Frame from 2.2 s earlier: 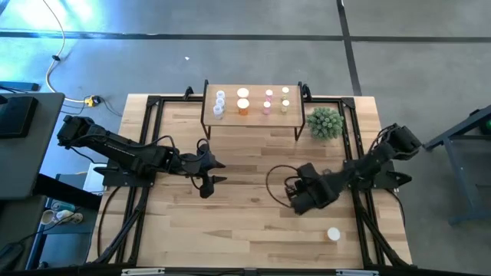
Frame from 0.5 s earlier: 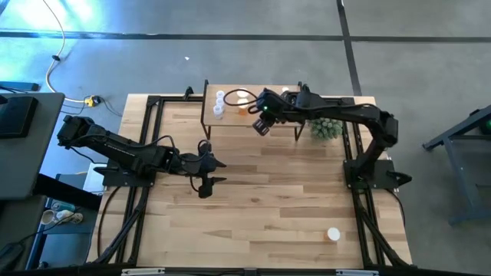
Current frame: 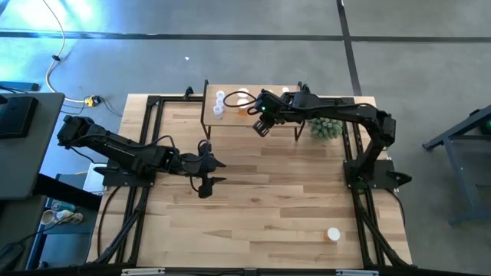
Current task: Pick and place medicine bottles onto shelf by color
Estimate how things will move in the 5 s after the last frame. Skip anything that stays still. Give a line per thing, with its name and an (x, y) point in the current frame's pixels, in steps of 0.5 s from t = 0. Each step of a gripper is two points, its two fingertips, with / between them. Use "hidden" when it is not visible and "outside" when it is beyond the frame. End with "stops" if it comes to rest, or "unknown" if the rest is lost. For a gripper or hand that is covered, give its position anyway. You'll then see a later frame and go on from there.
robot's left gripper: (226, 167)/(226, 179) (226, 167)/(226, 179) (226, 167)/(226, 179) (226, 167)/(226, 179) (226, 167)/(226, 179) (226, 168)/(226, 179) (221, 172)/(222, 183) (209, 183)/(211, 194) (190, 187)/(195, 196) (190, 188)/(196, 197) (188, 178)/(196, 184)
robot's right gripper: (263, 117)/(267, 113) (264, 117)/(268, 113) (263, 117)/(269, 111) (264, 113)/(270, 107) (272, 124)/(277, 116) (281, 159)/(285, 150) (274, 175)/(278, 166) (267, 176)/(271, 168) stops

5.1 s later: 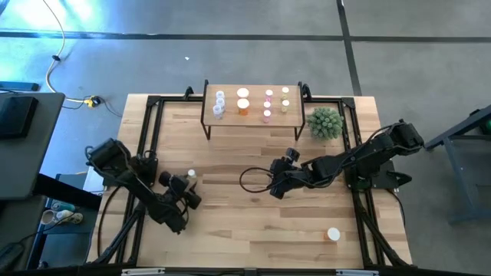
green medicine bottle: (192, 176) (192, 176) (192, 176) (192, 176) (204, 189) (217, 188) (230, 182) (231, 179) stops
robot's left gripper: (188, 175)/(196, 181) (189, 169)/(197, 174) (190, 170)/(195, 173) (191, 172)/(194, 174) (205, 187)/(207, 191) (225, 194)/(226, 199) (235, 180)/(235, 185) (237, 177)/(237, 182) stops
robot's right gripper: (267, 174)/(271, 166) (267, 174)/(271, 166) (267, 174)/(271, 166) (267, 174)/(271, 166) (261, 180)/(264, 172) (252, 181)/(253, 172) (241, 169)/(242, 157) (235, 175)/(235, 163) (231, 183)/(231, 171) stops

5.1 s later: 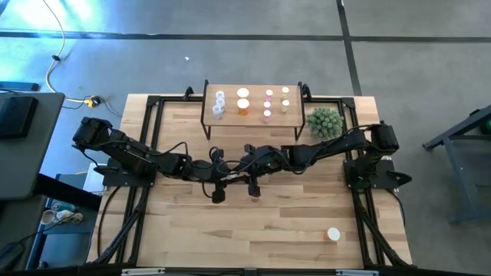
green medicine bottle: (232, 176) (232, 176) (244, 160) (267, 132) (282, 118) (285, 118) stops
robot's right gripper: (232, 179)/(232, 174) (232, 179)/(232, 174) (238, 170)/(238, 164) (260, 131)/(262, 125) (279, 118)/(282, 114) (281, 119)/(285, 115) (283, 117)/(286, 113) (284, 115)/(287, 112) (283, 116)/(289, 111) (280, 115)/(286, 109) (285, 115)/(291, 108)

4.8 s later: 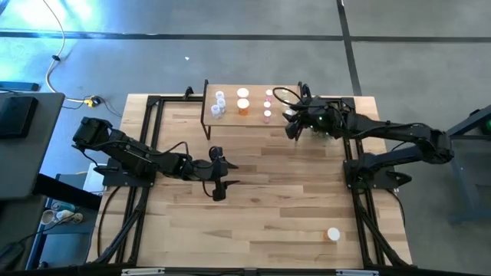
robot's right gripper: (282, 113)/(289, 107) (289, 132)/(294, 124) (300, 166)/(305, 159) (308, 195)/(313, 188) (322, 220)/(329, 214) (334, 236)/(345, 226) (328, 239)/(343, 227) (325, 239)/(339, 229) (327, 237)/(338, 230) (327, 236)/(336, 231) (307, 232)/(315, 225)

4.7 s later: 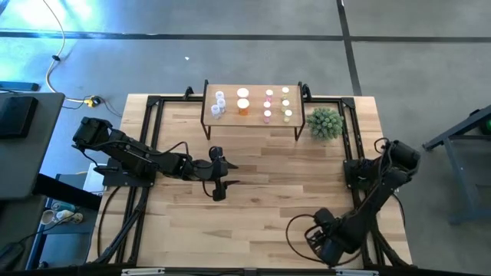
robot's left gripper: (238, 169)/(239, 181) (238, 169)/(239, 181) (238, 169)/(239, 181) (238, 169)/(239, 181) (238, 169)/(239, 181) (240, 166)/(241, 182) (244, 160)/(246, 176) (246, 158)/(248, 173) (247, 162)/(248, 173) stops
robot's right gripper: (321, 237)/(330, 231) (297, 224)/(305, 218) (275, 200)/(281, 192) (266, 180)/(270, 172) (265, 178)/(270, 169) (260, 174)/(265, 166) (250, 169)/(254, 160) stops

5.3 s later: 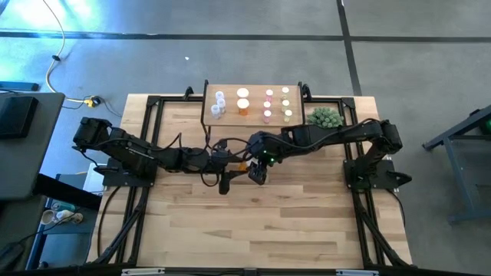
orange medicine bottle: (245, 164) (246, 163) (249, 152) (250, 144) (250, 141) (250, 142) (250, 141) (249, 140) (248, 135) (248, 137) (247, 140)
robot's left gripper: (247, 163)/(248, 172) (246, 161)/(247, 170) (247, 150)/(250, 158) (247, 141)/(252, 148) (248, 139)/(253, 147) (249, 138)/(255, 146) (249, 136)/(254, 143) stops
robot's right gripper: (247, 168)/(251, 159) (248, 169)/(253, 157) (259, 153)/(263, 140) (264, 151)/(266, 138) (253, 138)/(259, 127) (248, 136)/(255, 127) (246, 143)/(251, 134) (247, 144)/(253, 136) (250, 141)/(257, 132) (247, 140)/(253, 132) (245, 146)/(251, 137)

